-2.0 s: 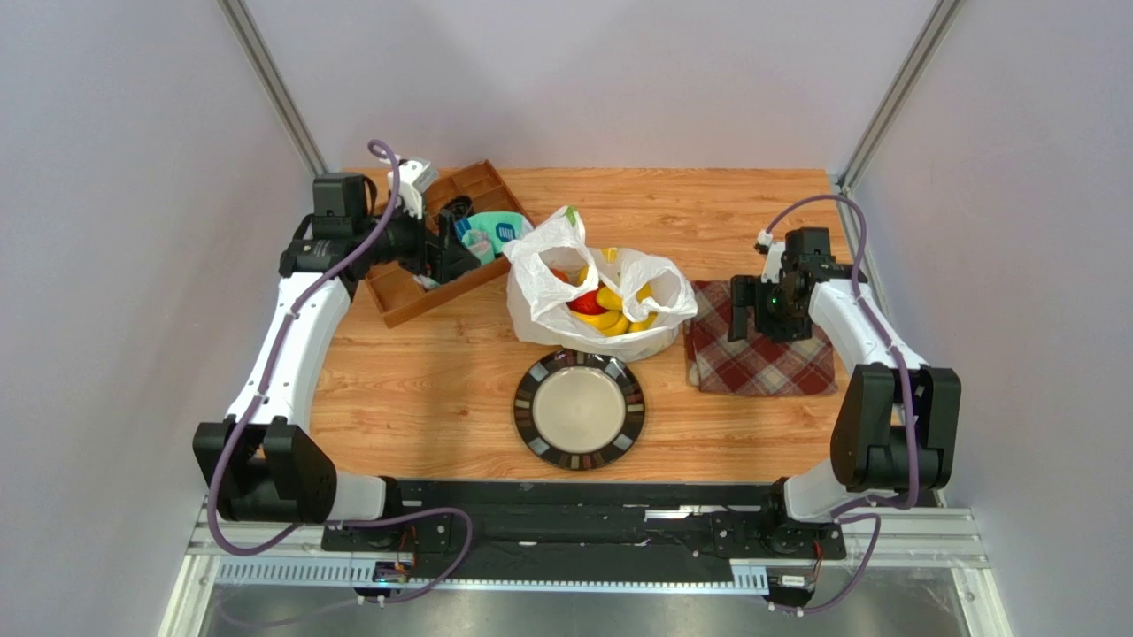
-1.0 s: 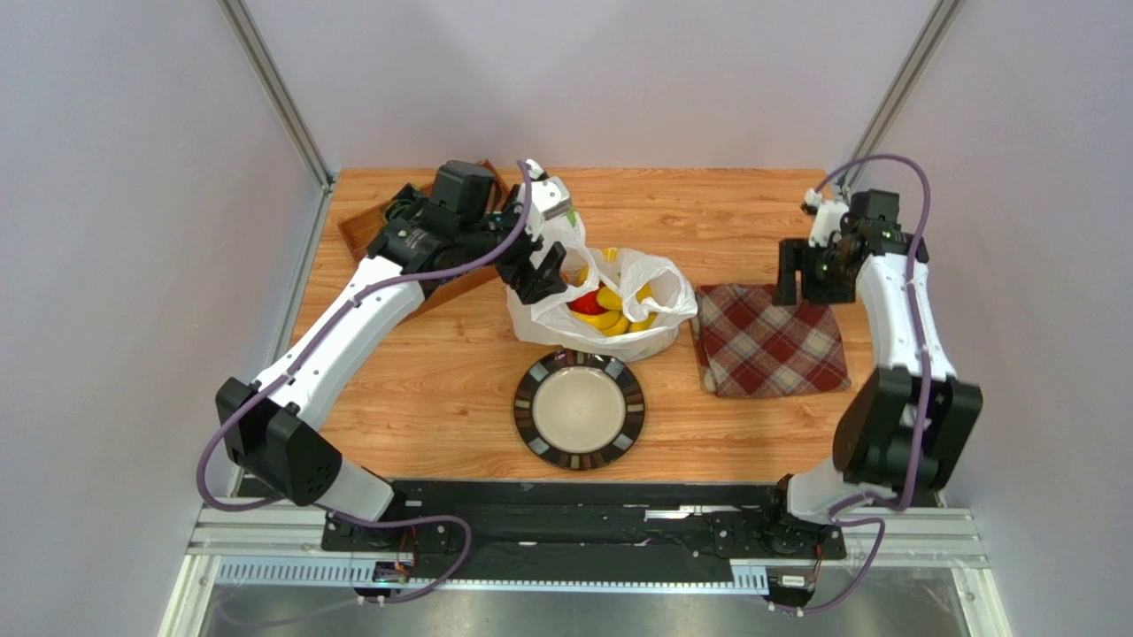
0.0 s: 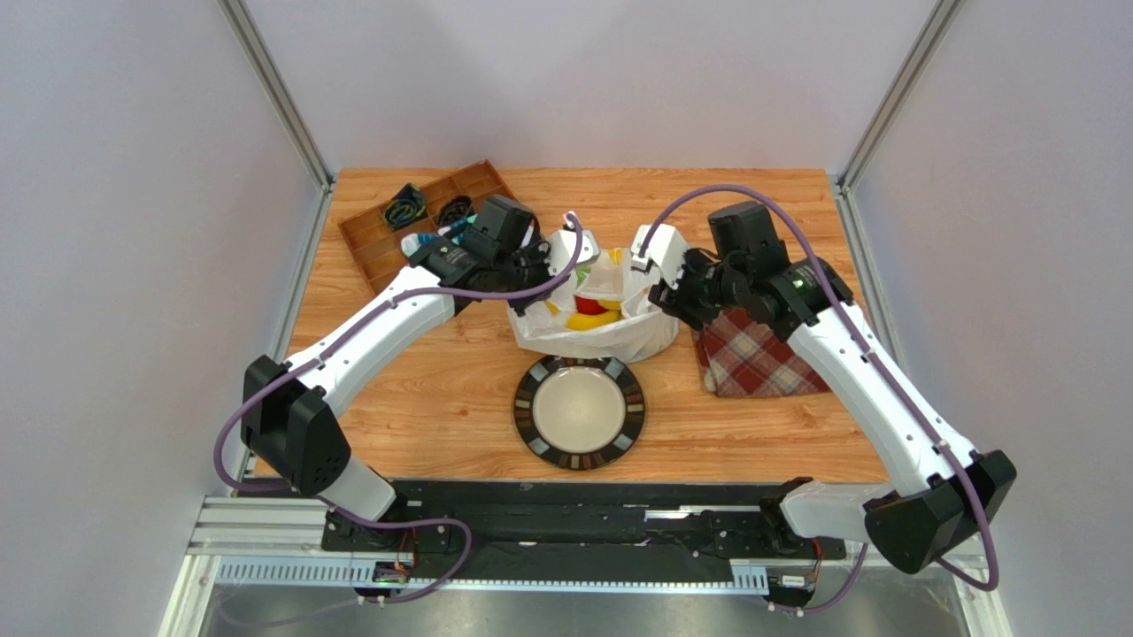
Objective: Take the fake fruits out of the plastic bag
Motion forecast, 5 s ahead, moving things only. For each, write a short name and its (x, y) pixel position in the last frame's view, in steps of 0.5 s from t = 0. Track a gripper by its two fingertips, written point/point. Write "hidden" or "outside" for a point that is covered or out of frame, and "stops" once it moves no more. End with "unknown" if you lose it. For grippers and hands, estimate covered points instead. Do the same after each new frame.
white plastic bag: (597, 301) (605, 246) (617, 227) (619, 271) (620, 293) (613, 290) (607, 287) (612, 283) (604, 282) (591, 304) (591, 310)
red apple: (589, 303) hidden hidden (581, 285) (578, 286) (586, 288) hidden (579, 283) (577, 283) (573, 291) (567, 295)
robot's left gripper: (549, 295)/(550, 298) (546, 172)/(546, 172) (555, 226)/(555, 226) (549, 300)/(549, 300) (545, 305)/(545, 305) (541, 309)/(541, 309) (548, 301)/(548, 301) (550, 294)/(550, 294) (544, 287)/(544, 287) (523, 326)/(523, 326) (513, 331)/(513, 331)
robot's right gripper: (666, 310)/(675, 287) (693, 174)/(693, 174) (727, 272)/(732, 270) (657, 265)/(684, 243) (607, 317)/(611, 314) (630, 291)/(641, 285) (620, 297)/(641, 284) (625, 262)/(630, 258) (618, 310)/(625, 300) (620, 335)/(628, 322) (602, 318)/(605, 288)

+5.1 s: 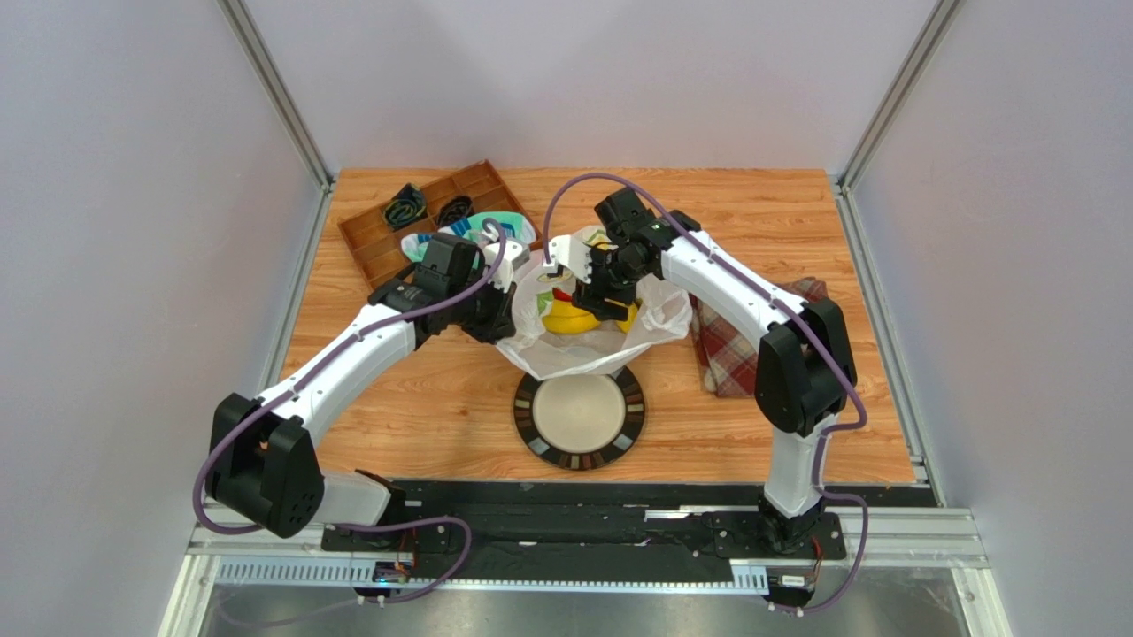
white plastic bag: (591, 310) (593, 305) (593, 304) (590, 303) (586, 303) (584, 303) (586, 303) (593, 290) (595, 291) (598, 281) (598, 267)
large yellow banana bunch: (574, 317) (572, 317) (573, 317) (576, 315) (579, 308) (579, 308) (581, 308) (586, 294) (584, 281) (545, 347) (568, 402)
red apple: (566, 296) (564, 291) (566, 294) hidden hidden hidden hidden hidden hidden (582, 274) (572, 274)
oblong yellow mango: (625, 315) (625, 314) (625, 313) (624, 311) (619, 306) (616, 306) (621, 304) hidden hidden hidden (607, 283)
robot's left gripper: (514, 332)/(514, 332) (516, 316)/(516, 316) (518, 312)/(518, 312) (521, 315)/(521, 315) (524, 319)/(524, 319) (526, 320)/(526, 320) (527, 318)/(527, 318) (532, 269)/(532, 269) (529, 284)/(529, 284) (528, 255)/(528, 255) (516, 248)/(516, 248)
robot's right gripper: (600, 318)/(602, 288) (592, 319)/(589, 292) (592, 322)/(586, 301) (598, 329)/(588, 301) (594, 315)/(585, 286) (591, 311)/(582, 282) (596, 312)/(590, 298) (627, 317)/(622, 300) (614, 308)/(615, 290) (587, 382)/(585, 364) (573, 424)/(581, 410)

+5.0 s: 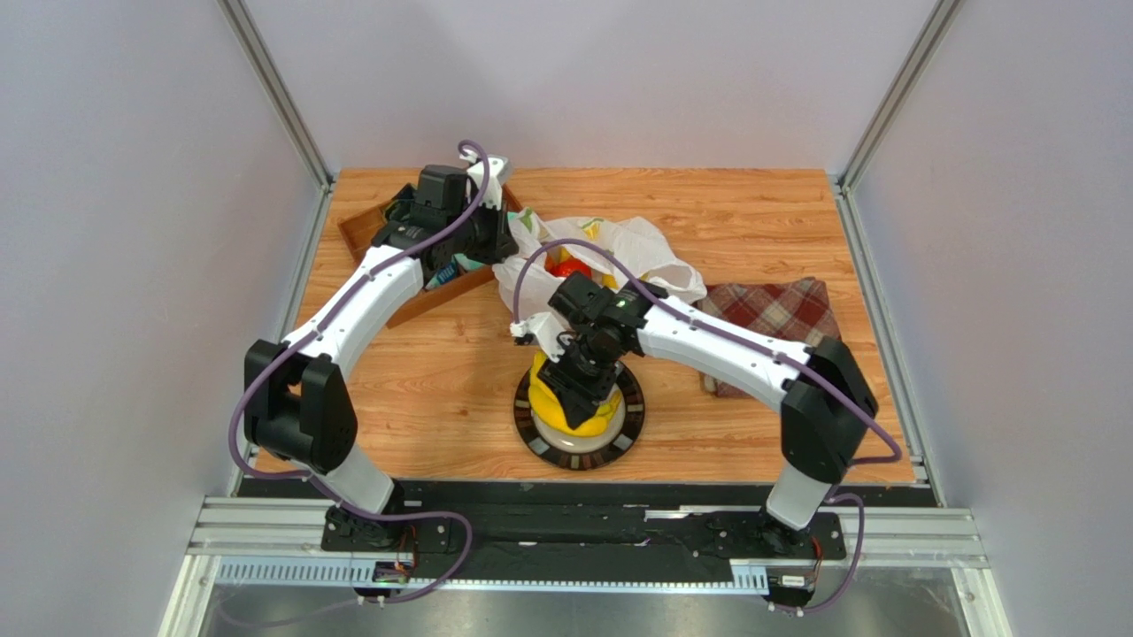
white plastic bag: (598, 267) (600, 266) (595, 281) (593, 282) (621, 269) (648, 305) stops
red apple: (572, 274) (572, 274) (570, 277) (571, 279) hidden (621, 291) (614, 294) (608, 295) stops
oblong yellow mango: (607, 283) hidden (618, 296) (618, 287) hidden hidden (644, 287) hidden hidden hidden (648, 288)
robot's left gripper: (516, 248)/(516, 248) (514, 247)/(514, 247) (518, 270)/(518, 270) (517, 282)/(517, 282) (562, 213)/(562, 213) (549, 319)/(549, 319) (548, 304)/(548, 304) (548, 308)/(548, 308) (552, 313)/(552, 313) stops
robot's right gripper: (573, 424)/(581, 410) (543, 441)/(567, 419) (586, 280)/(595, 268) (609, 302)/(612, 299) (753, 220)/(759, 218) (703, 370)/(713, 362) (641, 297)/(645, 293) (643, 348)/(645, 346) (619, 301)/(624, 298) (629, 349)/(634, 345) (598, 311)/(635, 290)

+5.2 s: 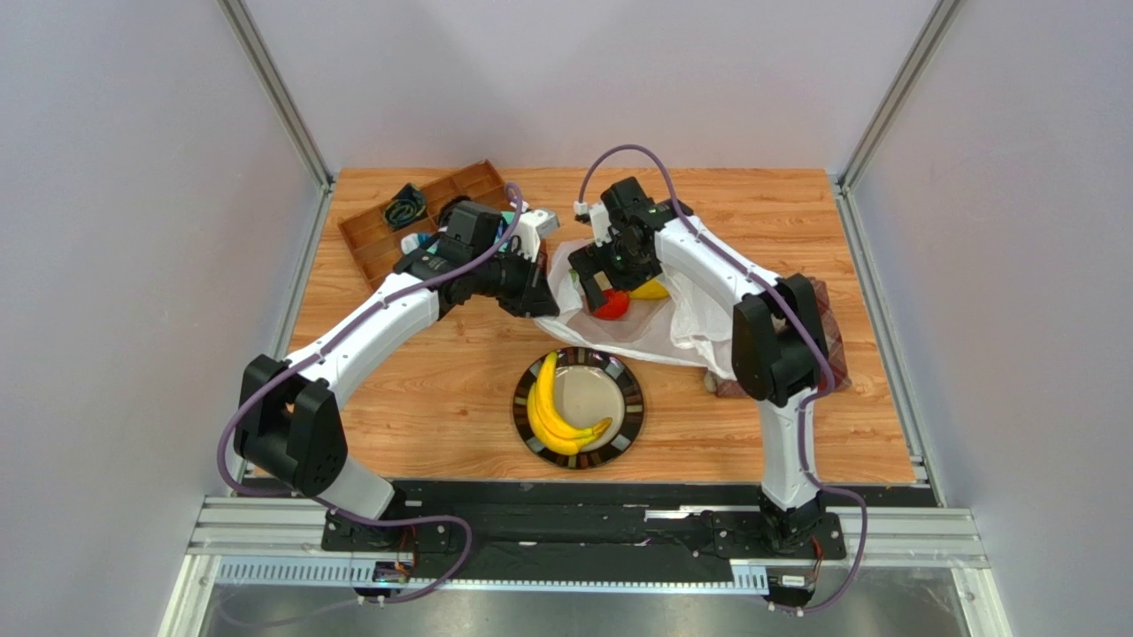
white plastic bag: (644, 306) (644, 308) (647, 307) (644, 303) (635, 297) (638, 299) (640, 301) (636, 295) (625, 290) (625, 285) (629, 270)
red apple: (611, 303) (614, 303) (621, 314) (608, 340) (579, 372) stops
oblong yellow mango: (648, 288) (648, 288) hidden hidden hidden hidden hidden (635, 281) (627, 276) (619, 273) (633, 257)
robot's left gripper: (559, 312)/(559, 312) (559, 311)/(559, 311) (567, 291)/(567, 291) (556, 278)/(556, 278) (541, 267)/(541, 267) stops
robot's right gripper: (593, 309)/(630, 289) (601, 308)/(629, 292) (627, 331)/(652, 311) (602, 367)/(611, 333) (579, 386)/(587, 355) (596, 360)/(609, 315) (615, 308)/(624, 285) (627, 287)/(632, 270) (634, 289)/(641, 253) (635, 290)/(638, 269) (635, 260)/(643, 238)

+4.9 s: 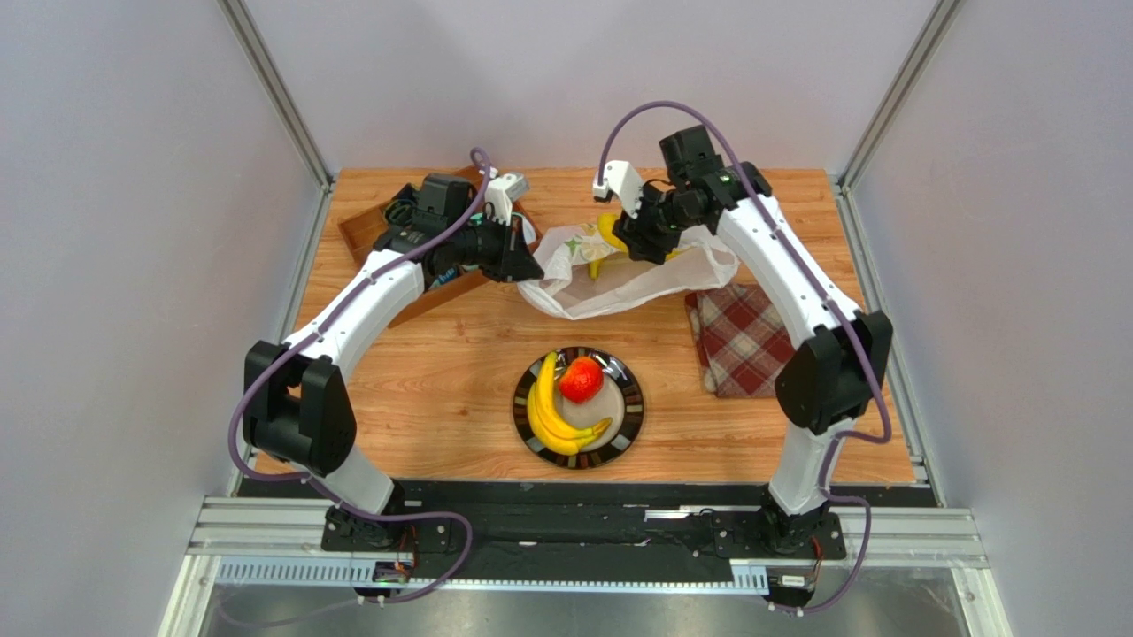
white plastic bag: (628, 269) (630, 276) (627, 278) (622, 283) (628, 293) (635, 290) (622, 292) (620, 289) (651, 280) (663, 296) (656, 280)
oblong yellow mango: (632, 237) (637, 352) (629, 374) (608, 384) stops
small yellow banana bunch: (598, 264) (598, 264) (598, 264) (598, 264) (598, 264) hidden hidden hidden hidden (668, 289) (660, 273)
robot's left gripper: (544, 274)/(544, 274) (544, 270)/(544, 270) (541, 270)/(541, 270) (538, 271)/(538, 271) (541, 274)/(541, 274) (552, 258)/(552, 258) (557, 302)/(557, 302) (566, 306)/(566, 306) (578, 289)/(578, 289) (589, 289)/(589, 289) (586, 233)/(586, 233)
robot's right gripper: (635, 257)/(643, 234) (646, 367)/(651, 345) (628, 386)/(641, 373) (602, 394)/(627, 372) (624, 287)/(637, 273) (590, 283)/(598, 274) (603, 278)/(629, 260) (583, 283)/(610, 265) (701, 310)/(738, 296) (654, 292)/(684, 274) (651, 260)/(677, 242)

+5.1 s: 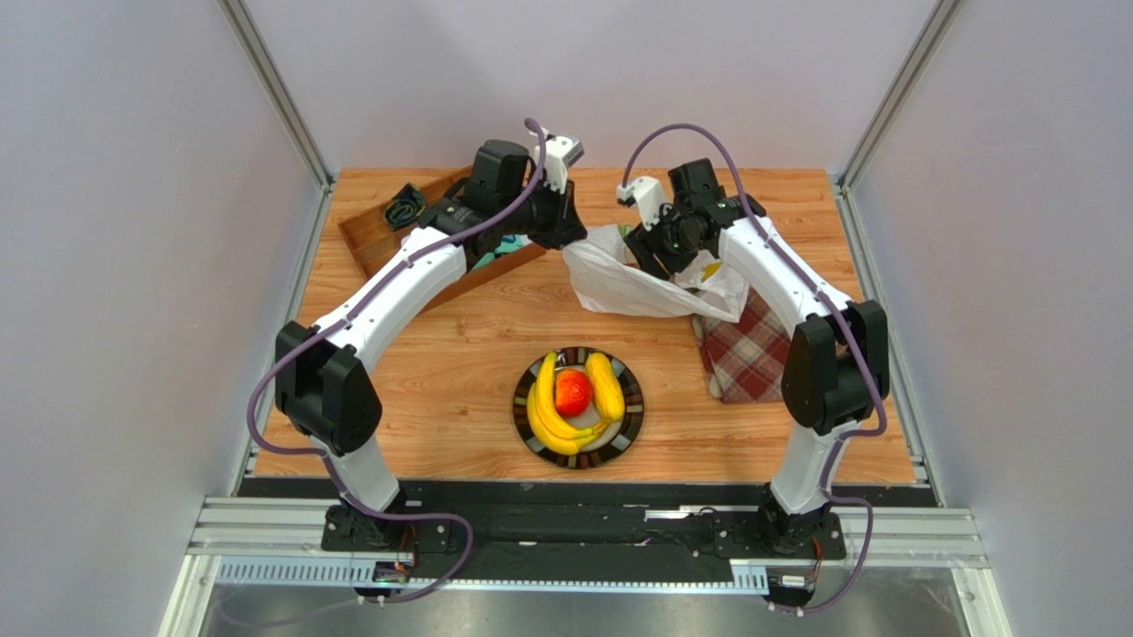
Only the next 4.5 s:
white plastic bag: (655, 276) (655, 283) (652, 287) (643, 283) (646, 281) (654, 275) (660, 273) (653, 270) (638, 268) (629, 269)
small yellow banana bunch: (659, 269) (650, 281) hidden hidden (632, 262) (639, 231) (647, 195) (619, 328) (617, 358) (614, 357)
robot's left gripper: (587, 234)/(587, 234) (582, 258)/(582, 258) (580, 261)/(580, 261) (581, 262)/(581, 262) (580, 261)/(580, 261) (578, 245)/(578, 245) (582, 224)/(582, 224) (567, 228)/(567, 228) (548, 227)/(548, 227) (548, 234)/(548, 234)
robot's right gripper: (648, 279)/(666, 260) (659, 303)/(661, 272) (652, 297)/(639, 258) (652, 276)/(633, 244) (652, 280)/(644, 265) (654, 228)/(660, 212) (635, 191)/(646, 180) (612, 356)/(621, 343) (609, 349)/(619, 337) (611, 361)/(622, 348)

